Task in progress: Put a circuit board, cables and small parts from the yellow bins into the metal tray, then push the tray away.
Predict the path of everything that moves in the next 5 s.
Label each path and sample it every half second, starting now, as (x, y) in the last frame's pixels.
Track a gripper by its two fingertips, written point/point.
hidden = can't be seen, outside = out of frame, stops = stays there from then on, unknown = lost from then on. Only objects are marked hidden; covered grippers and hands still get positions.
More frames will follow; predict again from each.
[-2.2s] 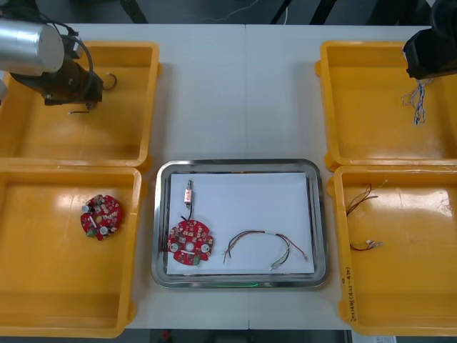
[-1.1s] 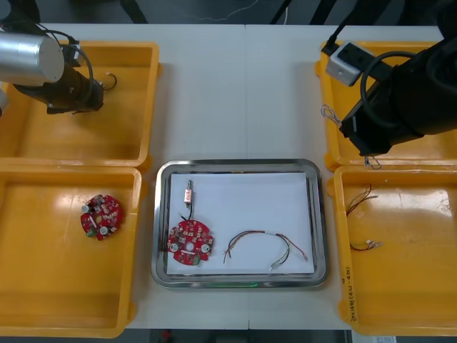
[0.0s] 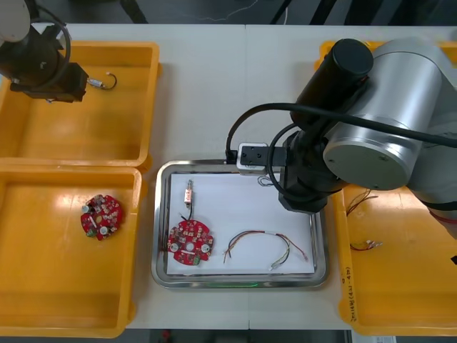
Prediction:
blue and white bundled cable: (291, 189) (282, 191) (275, 193) stops
blue solenoid with black lead: (63, 89) (52, 92) (60, 104) (66, 110) (68, 112) (71, 115) (74, 116) (108, 135) (150, 158) (191, 182) hidden
left gripper: (62, 86)/(71, 88) (51, 89)/(61, 91) (60, 100)/(69, 102) (65, 105)/(74, 108) (67, 108)/(77, 110) (70, 110)/(79, 112) (74, 111)/(83, 113) (107, 130)/(116, 131) (148, 153)/(157, 154) (189, 176)/(198, 177) (203, 188)/(213, 190)
right gripper: (286, 190)/(288, 185) (276, 194)/(276, 189) (268, 197)/(269, 192) (269, 199)/(271, 190) (272, 201)/(276, 187) (279, 194)/(285, 176) (302, 152)/(313, 135) (348, 152)/(358, 135) (399, 162)/(407, 146) (450, 172)/(456, 156) (454, 194)/(456, 179)

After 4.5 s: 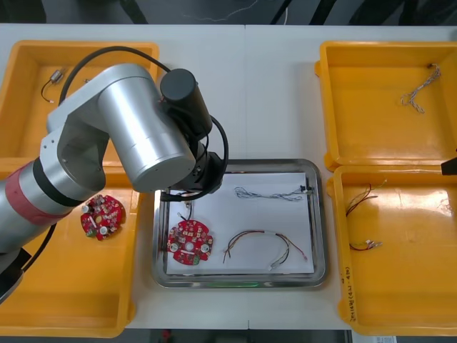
blue solenoid with black lead: (191, 182) hidden hidden hidden hidden (211, 197) stops
left gripper: (189, 176)/(198, 177) (203, 188)/(213, 190) (207, 192)/(216, 194) (203, 187)/(216, 190) (199, 180)/(216, 184) (186, 167)/(208, 171) (137, 138)/(160, 141) (83, 120)/(107, 121) (50, 125)/(71, 130) (31, 144)/(46, 153) (12, 162)/(21, 176)
right gripper: (450, 172)/(456, 156) (454, 194)/(456, 179) (454, 198)/(456, 182) (452, 197)/(456, 181) (451, 197)/(456, 180) (450, 197)/(456, 179) (449, 195)/(455, 178) (420, 199)/(429, 181) (369, 208)/(379, 190) (315, 219)/(324, 200) (261, 229)/(270, 211)

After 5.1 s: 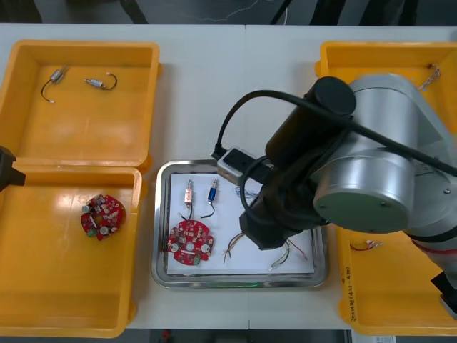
right gripper: (250, 232)/(259, 213) (245, 262)/(250, 242) (247, 274)/(248, 254) (245, 289)/(246, 270) (241, 292)/(241, 273) (239, 291)/(239, 272) (240, 293)/(241, 275) (242, 293)/(242, 276) (240, 288)/(240, 279) (239, 287)/(240, 280) (238, 280)/(238, 274)

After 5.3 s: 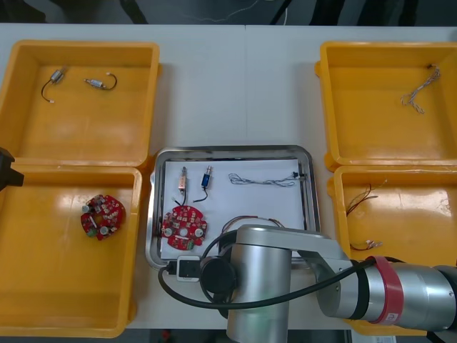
blue and white bundled cable: (266, 179) (269, 161) (267, 142) (265, 125) (265, 117) (266, 111) (267, 101) (268, 88) (267, 79) (265, 71) (264, 68)
blue solenoid with black lead: (204, 184) (208, 165) (208, 145) (207, 128) (207, 119) (209, 113) (211, 102) (213, 89) (212, 79) (210, 71) (210, 67)
metal tray with white liner: (233, 208) (238, 188) (237, 168) (235, 149) (234, 140) (236, 134) (238, 122) (239, 108) (237, 97) (235, 88) (235, 85)
round red circuit board: (184, 227) (189, 209) (190, 188) (189, 169) (188, 159) (190, 152) (193, 141) (195, 126) (193, 115) (191, 105) (190, 101)
silver solenoid with black lead: (182, 185) (186, 169) (187, 148) (186, 132) (186, 123) (189, 116) (191, 105) (193, 92) (192, 81) (191, 73) (190, 69)
multicolored wire harness: (258, 231) (263, 211) (262, 190) (260, 171) (259, 162) (260, 155) (262, 143) (263, 134) hidden hidden hidden
right gripper: (237, 270)/(237, 264) (241, 249)/(241, 244) (239, 227)/(239, 221) (236, 206)/(236, 200) (234, 195)/(234, 189) (236, 187)/(236, 182) (239, 174)/(239, 169) (239, 158)/(239, 152) (237, 146)/(237, 140) (235, 135)/(235, 130) (234, 132)/(234, 126)

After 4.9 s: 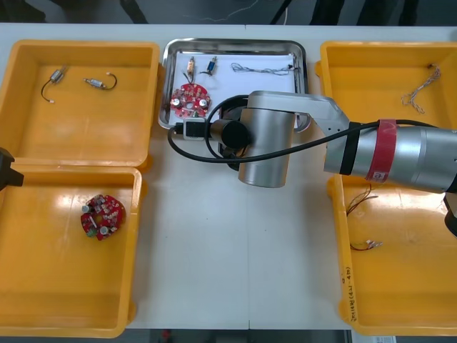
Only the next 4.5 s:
right gripper: (234, 131)/(234, 126) (234, 133)/(234, 125) (232, 141)/(233, 127) (245, 150)/(247, 132) (267, 159)/(272, 140) (290, 168)/(298, 148) (350, 158)/(359, 139) (407, 162)/(417, 144) (430, 180)/(440, 162) (441, 186)/(451, 169)

